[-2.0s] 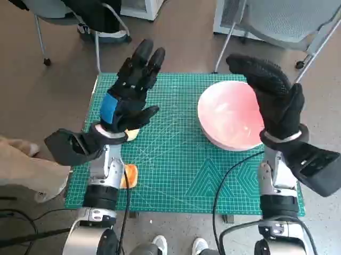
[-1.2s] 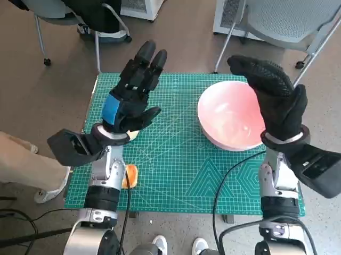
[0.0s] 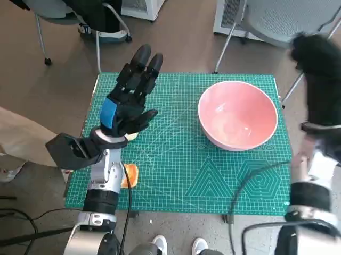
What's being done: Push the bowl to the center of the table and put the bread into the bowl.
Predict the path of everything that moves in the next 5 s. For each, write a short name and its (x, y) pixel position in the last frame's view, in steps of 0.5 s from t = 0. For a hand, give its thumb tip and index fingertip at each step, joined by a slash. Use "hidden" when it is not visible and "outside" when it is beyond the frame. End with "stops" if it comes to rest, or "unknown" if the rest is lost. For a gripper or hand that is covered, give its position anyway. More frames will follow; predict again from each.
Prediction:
pink bowl: (237, 116) (237, 116) (237, 116) (237, 116) (237, 116) (237, 116) (234, 116) (222, 117) (210, 118) (200, 119) (195, 121)
left robot hand: (156, 112)/(159, 55) (155, 114)/(159, 56) (149, 112)/(153, 56) (148, 112)/(150, 56) (146, 112)/(148, 56) (145, 111)/(147, 56) (144, 111)/(146, 56) (143, 110)/(145, 55) (142, 110)/(143, 54) (141, 110)/(142, 54) (140, 110)/(140, 55)
right robot hand: (340, 64)/(298, 38) (340, 57)/(323, 40) (339, 64)/(309, 58) (329, 75)/(299, 70) (324, 83)/(297, 80) (321, 85)/(293, 82) (313, 87)/(286, 85) (296, 89)/(271, 87) (280, 90)/(255, 89) (267, 90)/(243, 90) (260, 90)/(237, 91)
human hand: outside (1, 89)/(5, 92) (6, 89)/(18, 95) (16, 89)/(27, 94) (16, 88)/(26, 94) (9, 95)/(17, 100) (1, 105)/(5, 110) (1, 102)/(4, 106) (0, 98)/(3, 103) (0, 91)/(2, 96) (0, 79)/(2, 84)

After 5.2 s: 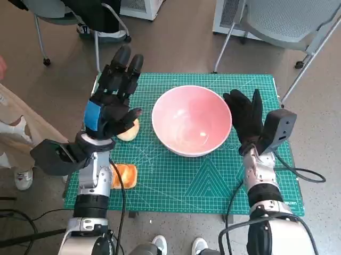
left robot hand: (140, 110)/(140, 56) (141, 111)/(140, 56) (140, 112)/(140, 56) (139, 113)/(140, 56) (113, 144)/(116, 71) (97, 178)/(113, 109) (98, 188)/(119, 126) (101, 191)/(125, 137) (103, 194)/(131, 149) (106, 192)/(134, 150) (110, 188)/(135, 149)
right robot hand: (257, 90)/(234, 91) (263, 87)/(240, 87) (266, 80)/(227, 71) (269, 74)/(214, 56) (271, 73)/(216, 55) (267, 75)/(213, 57) (267, 77)/(213, 60) (268, 79)/(215, 62) (270, 80)/(216, 64) stops

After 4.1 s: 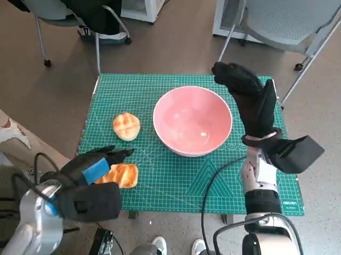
long bread loaf: (114, 176) (114, 175) (114, 173) (114, 171) (114, 168) (113, 165) (114, 172) (121, 159) (132, 130) (148, 106) (179, 99)
left robot hand: (104, 194)/(133, 151) (107, 191)/(134, 150) (110, 187)/(135, 149) (113, 184)/(136, 148) (115, 180)/(136, 150) (116, 177)/(136, 152) (117, 184)/(138, 160) (121, 173)/(146, 148) (139, 145)/(160, 116) (155, 122)/(177, 91) (182, 114)/(206, 87)
right robot hand: (270, 81)/(216, 65) (270, 82)/(216, 66) (271, 83)/(216, 67) (271, 83)/(216, 68) (271, 84)/(216, 68) (271, 84)/(216, 69) (271, 84)/(217, 69) (271, 84)/(217, 69) (273, 83)/(219, 68) (279, 82)/(224, 66) (283, 83)/(227, 66)

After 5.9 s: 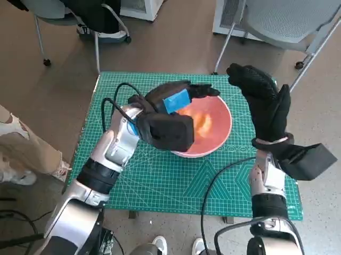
long bread loaf: (191, 120) (189, 127) stops
left robot hand: (185, 126)/(219, 93) (179, 129)/(210, 83) (156, 124)/(178, 68) (126, 122)/(134, 62) (123, 127)/(133, 73) (127, 131)/(138, 84) (129, 134)/(137, 93) (130, 138)/(138, 100) (133, 141)/(140, 106) (133, 140)/(139, 108) (132, 135)/(135, 109)
right robot hand: (286, 86)/(231, 66) (284, 86)/(230, 67) (284, 86)/(230, 67) (281, 87)/(226, 69) (279, 87)/(226, 70) (279, 87)/(225, 71) (280, 87)/(226, 70) stops

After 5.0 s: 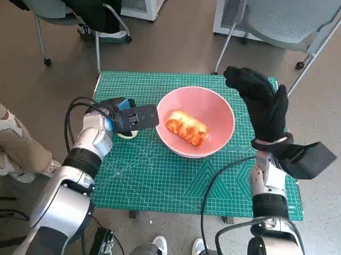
round bread bun: (126, 125) (126, 124) (127, 124) (132, 96) (148, 91) (185, 103) (197, 117) (209, 130) (213, 132) (214, 131) (215, 130)
left robot hand: (132, 135)/(135, 109) (131, 134)/(136, 107) (131, 133)/(137, 104) (136, 109)/(150, 85) (149, 107)/(164, 75) (181, 118)/(203, 91) (182, 120)/(210, 86) (184, 123)/(217, 81) (170, 117)/(197, 67) (152, 108)/(171, 52) (138, 101)/(150, 40)
right robot hand: (282, 86)/(228, 69) (282, 86)/(227, 70) (281, 87)/(226, 70) (282, 86)/(227, 70) (283, 86)/(229, 69) (283, 87)/(228, 71) (288, 88)/(233, 71) (293, 89)/(238, 71) (298, 85)/(240, 65) (304, 80)/(240, 57) (308, 75)/(240, 50)
human hand: outside outside outside outside (13, 85)/(22, 92) (81, 72)/(90, 73) (88, 72)/(97, 72) (95, 72)/(103, 71) (96, 72)/(104, 72) (95, 72)/(104, 72) (90, 73)/(99, 75)

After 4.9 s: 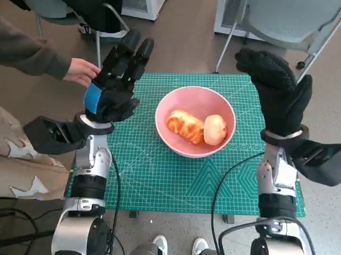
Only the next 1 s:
right robot hand: (308, 76)/(240, 52) (308, 71)/(239, 46) (309, 66)/(237, 41)
human hand: (95, 72)/(103, 73) (73, 80)/(81, 84) (51, 89)/(59, 95)

